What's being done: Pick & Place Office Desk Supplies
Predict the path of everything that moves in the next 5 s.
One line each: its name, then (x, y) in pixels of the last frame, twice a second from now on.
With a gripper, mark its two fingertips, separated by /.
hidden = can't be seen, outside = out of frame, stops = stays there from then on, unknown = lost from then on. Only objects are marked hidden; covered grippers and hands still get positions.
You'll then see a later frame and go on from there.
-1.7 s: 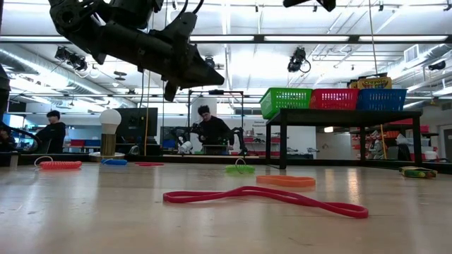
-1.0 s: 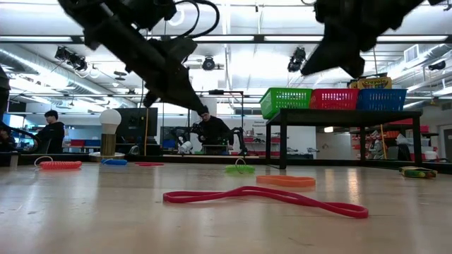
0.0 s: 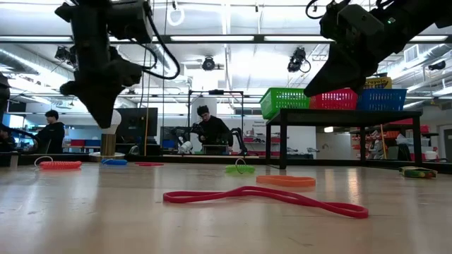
red-orange coil keychain: (59, 164) (68, 164) (76, 164) (163, 112) (236, 67) (254, 47) (257, 36) (258, 30) (258, 28) (257, 27) (257, 37)
robot's left gripper: (106, 128)/(108, 127) (63, 158)/(69, 158) (76, 167)/(77, 167) (187, 97)/(187, 96) (237, 54)/(237, 53) (255, 32)/(255, 30) (257, 19)/(257, 17) (257, 15)/(257, 13) (257, 13)/(257, 11) (257, 14)/(257, 12) (255, 25)/(252, 8)
robot's right gripper: (304, 95)/(304, 95) (303, 95)/(303, 95) (300, 93)/(300, 93) (300, 91)/(300, 92) (290, 77)/(291, 78) (275, 50)/(280, 66) (266, 41)/(271, 56) (259, 26)/(260, 43) (259, 28)/(259, 42) (258, 25)/(257, 29) (258, 34)/(258, 34)

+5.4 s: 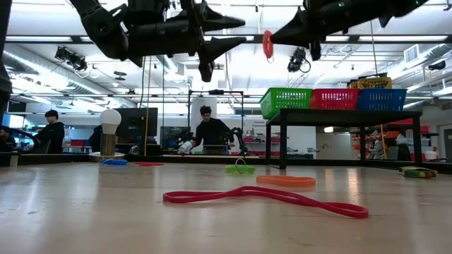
red-orange coil keychain: (268, 44) (279, 81) hidden hidden hidden hidden hidden hidden hidden hidden hidden
robot's left gripper: (246, 37)/(245, 22) (240, 65)/(240, 65) (215, 105)/(216, 105) (214, 109)/(214, 109) (213, 109)/(214, 109) (214, 108)/(215, 108) (215, 107)/(216, 106) (215, 107)/(216, 106) (215, 107)/(216, 106) (214, 110)/(214, 109) (212, 112)/(212, 112)
robot's right gripper: (270, 40)/(270, 40) (287, 77)/(287, 77) (282, 89)/(288, 91) (286, 66)/(291, 68) (273, 50)/(273, 50) (271, 18)/(271, 18) (270, 37)/(271, 37) (290, 55)/(290, 68) (303, 120)/(291, 128) (286, 170)/(281, 167) (289, 187)/(289, 187)

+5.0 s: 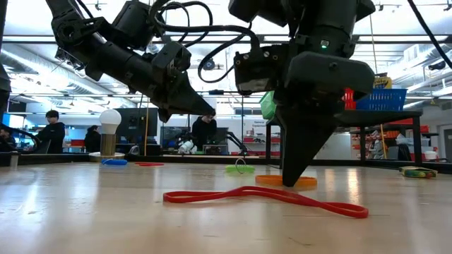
orange rubber band: (287, 181) (290, 64) (320, 52) hidden hidden hidden hidden hidden hidden hidden hidden
robot's left gripper: (212, 112)/(212, 112) (211, 115)/(211, 114) (211, 115)/(211, 114) (210, 115)/(211, 114) (209, 115)/(209, 114) (204, 117)/(204, 117) (167, 132)/(168, 132) (154, 147)/(161, 147) (158, 157)/(166, 157) (158, 165)/(161, 165) (163, 151)/(163, 151)
robot's right gripper: (289, 187)/(289, 187) (287, 60)/(287, 60) (311, 46)/(311, 46) (321, 89)/(321, 89) (317, 96)/(324, 96) (313, 58)/(313, 58) (292, 31)/(292, 32) (292, 23)/(292, 23) stops

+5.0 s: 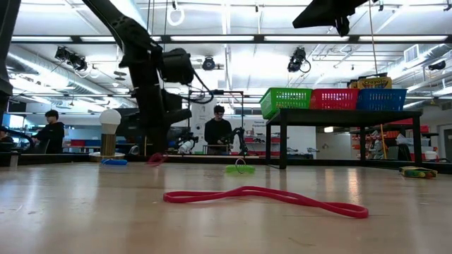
red rubber band: (157, 159) (181, 144) (206, 129) (218, 119) (230, 110) (238, 102) (251, 86) (284, 66) hidden hidden hidden
robot's left gripper: (163, 151)/(163, 151) (173, 139)/(173, 139) (212, 112)/(212, 112) (237, 82)/(237, 82) (240, 77)/(240, 77) (241, 76)/(241, 76) (218, 69)/(220, 65) (208, 92)/(208, 92) (203, 98)/(203, 98) (202, 100)/(202, 100) (201, 102)/(201, 102)
robot's right gripper: (293, 25)/(293, 26) (295, 29)/(295, 30) (281, 59)/(282, 62) (253, 81)/(255, 82) (242, 78)/(243, 79) (242, 80)/(242, 80) (250, 84)/(250, 84) (290, 33)/(290, 33) (324, 71)/(324, 71) (325, 91)/(332, 90) (322, 75)/(326, 75)

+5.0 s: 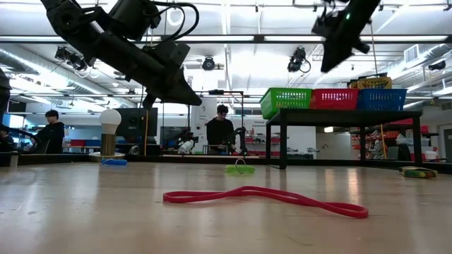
green coil keychain: (240, 169) (240, 169) (240, 169) (241, 169) (253, 147) (272, 111) (286, 84) (290, 76) (288, 62) (288, 50) hidden
robot's left gripper: (201, 102)/(201, 102) (201, 105)/(202, 104) (222, 139)/(227, 135) (233, 163)/(241, 162) (228, 167)/(229, 167) (254, 123)/(255, 123) (277, 81)/(277, 80) (278, 75)/(279, 74) (266, 71)/(269, 65) (241, 77)/(243, 74) (223, 88)/(223, 87)
robot's right gripper: (322, 75)/(326, 75) (296, 49)/(297, 49) (310, 67)/(310, 68) (308, 66)/(309, 66) (308, 65)/(308, 65) (313, 85)/(315, 89) (303, 73)/(308, 93) (294, 66)/(297, 85) (290, 67)/(290, 69) (288, 40)/(289, 41) (283, 83)/(285, 84)

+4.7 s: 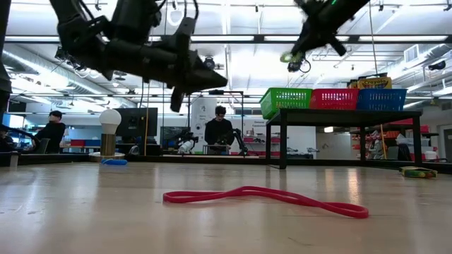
yellow and green crayon box: (418, 172) (418, 172) (418, 172) (418, 172) (418, 172) (418, 172) (414, 172) (407, 173) (407, 173) (406, 171) (386, 144)
robot's left gripper: (228, 82)/(228, 81) (222, 89)/(223, 89) (224, 87)/(224, 86) stops
robot's right gripper: (291, 51)/(292, 52) (281, 85)/(287, 88) (301, 49)/(305, 52) (374, 77)/(371, 79) (441, 135)/(400, 136) (451, 169)/(409, 167) (440, 177)/(406, 174) (405, 159)/(381, 156) (424, 164)/(384, 160) (424, 181)/(391, 176) (394, 162)/(374, 159)

